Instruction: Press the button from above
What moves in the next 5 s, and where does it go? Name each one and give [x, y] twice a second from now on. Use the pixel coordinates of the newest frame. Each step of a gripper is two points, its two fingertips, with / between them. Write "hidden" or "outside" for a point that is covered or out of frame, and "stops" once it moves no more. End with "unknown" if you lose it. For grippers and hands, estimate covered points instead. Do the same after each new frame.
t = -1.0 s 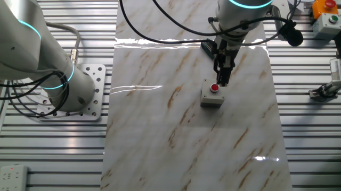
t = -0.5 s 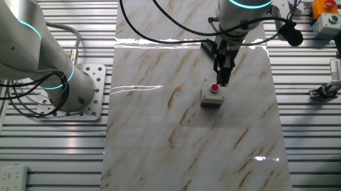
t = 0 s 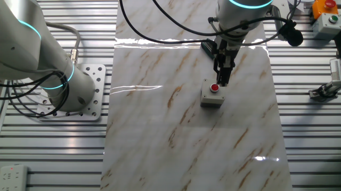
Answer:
gripper: [217, 54]/[220, 82] [216, 56]/[218, 81] [217, 68]/[218, 81] [214, 83]/[214, 84] [216, 84]/[216, 84] [219, 81]/[219, 81] [218, 84]/[218, 84] [217, 86]/[217, 86] [216, 86]/[216, 86] [215, 87]/[215, 87] [213, 87]/[213, 87]

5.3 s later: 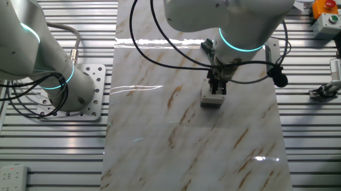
gripper: [212, 86]/[212, 86] [212, 86]/[212, 86] [212, 86]/[212, 86] [216, 85]/[216, 85] [216, 87]/[216, 87] [215, 87]/[215, 87] [215, 87]/[215, 87] [221, 80]/[221, 80] stops

